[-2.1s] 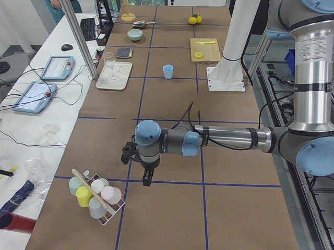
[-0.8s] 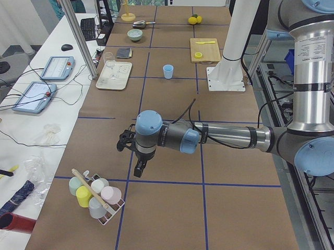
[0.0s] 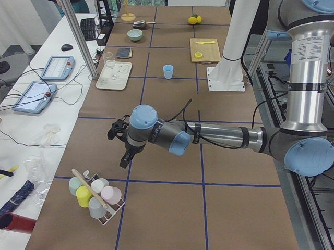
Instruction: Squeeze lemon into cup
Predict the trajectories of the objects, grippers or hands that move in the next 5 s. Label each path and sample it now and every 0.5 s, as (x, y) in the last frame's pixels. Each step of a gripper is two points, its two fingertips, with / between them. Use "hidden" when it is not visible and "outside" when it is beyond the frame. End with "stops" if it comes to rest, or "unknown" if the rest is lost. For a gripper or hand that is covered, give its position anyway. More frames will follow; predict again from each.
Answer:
robot's left gripper: (123, 164)/(134, 148) (128, 172)/(137, 156) (131, 176)/(140, 159) (131, 176)/(140, 160) (131, 175)/(140, 159) (133, 174)/(142, 157) (135, 174)/(144, 157) (137, 175)/(145, 159) stops
robot's right gripper: (166, 4)/outside (165, 17)/(163, 13) (173, 31)/(170, 27) (183, 41)/(180, 36) (190, 46)/(186, 42) (198, 52)/(194, 47) (201, 56)/(197, 50) (201, 57)/(197, 51) stops

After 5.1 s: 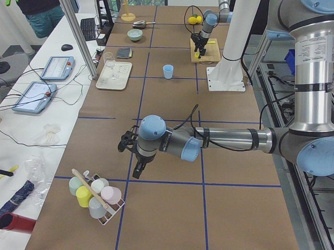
yellow lemon piece: (198, 54) (198, 54) (198, 54) (198, 54) (198, 54) (198, 53) (194, 52) (186, 52) (177, 55) (171, 59) (170, 62)
robot's left gripper: (138, 175)/(146, 158) (138, 175)/(146, 158) (138, 175)/(146, 158) (138, 175)/(146, 158) (137, 175)/(146, 158) (139, 175)/(147, 159) (142, 176)/(150, 159) (142, 175)/(150, 158) (142, 174)/(150, 157) (143, 175)/(151, 158) (145, 176)/(153, 159)
robot's right gripper: (199, 58)/(195, 52) (198, 59)/(195, 53) (198, 59)/(195, 54) (198, 59)/(195, 54) (197, 58)/(195, 54) (197, 56)/(195, 52) (194, 54)/(192, 50) (186, 54)/(184, 50) (176, 59)/(175, 54) (167, 65)/(166, 60) (165, 68)/(165, 63)

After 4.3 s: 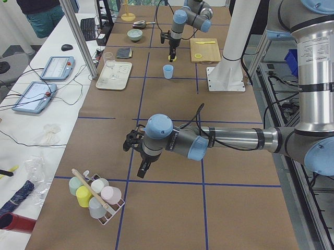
yellow lemon piece: (172, 58) (171, 61) (169, 63) (168, 66) hidden hidden hidden hidden hidden hidden hidden
robot's left gripper: (142, 174)/(150, 157) (144, 175)/(153, 158) (145, 175)/(153, 158) (145, 176)/(153, 159) (146, 177)/(154, 160) (144, 175)/(152, 158) (135, 164)/(146, 149) (134, 154)/(144, 139) (141, 137)/(146, 123) (146, 128)/(146, 118) (146, 129)/(147, 120)
robot's right gripper: (170, 62)/(170, 57) (165, 67)/(165, 62) (165, 68)/(165, 63) (165, 68)/(165, 62) (163, 65)/(162, 57) (150, 44)/(147, 38) (147, 21)/(144, 16) (158, 8)/(157, 2) (163, 4)/outside stops

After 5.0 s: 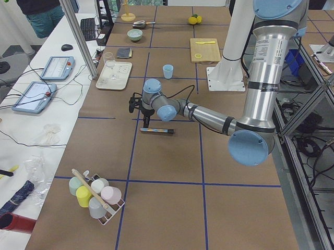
metal muddler with black tip: (157, 131) (157, 131) (157, 131) (157, 131) (157, 131) (152, 113) (147, 93) (146, 75) (151, 61) (156, 49) (164, 48)
robot's left gripper: (146, 129)/(147, 120) (147, 133)/(148, 124) (148, 134)/(149, 126) (149, 134)/(150, 127) (149, 132)/(150, 128) (146, 116)/(148, 112) (139, 89)/(141, 86) (135, 72)/(138, 69) (139, 53)/(143, 51) (155, 41)/(159, 40) (164, 38)/(168, 38)

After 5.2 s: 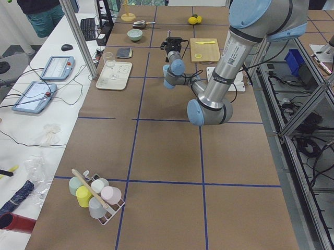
metal muddler with black tip: (168, 47) (169, 50) (170, 54) (170, 58) (168, 57) (166, 53) (164, 50) (158, 56) (151, 62) (148, 71) (149, 87)
robot's left gripper: (166, 40)/(170, 40) (168, 45)/(172, 45) (168, 47)/(172, 47) (167, 52)/(170, 51) (167, 54)/(171, 53) (167, 50)/(170, 49) (161, 44)/(165, 43) (154, 44)/(158, 43) (146, 56)/(149, 54) (139, 74)/(142, 72) (140, 98)/(142, 95)

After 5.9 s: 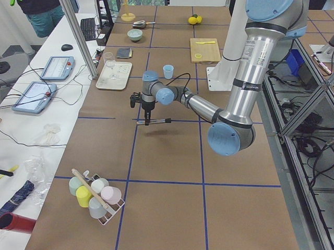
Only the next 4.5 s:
metal muddler with black tip: (154, 122) (157, 125) (159, 127) (161, 129) (161, 129) (161, 129) (161, 129) (161, 129) hidden hidden
robot's left gripper: (147, 125)/(147, 122) (151, 124)/(151, 122) (152, 126)/(153, 123) (154, 131)/(155, 129) (152, 132)/(155, 126) (146, 127)/(149, 117) (136, 130)/(139, 117) (128, 152)/(133, 137) (145, 168)/(147, 150) (150, 175)/(152, 157)

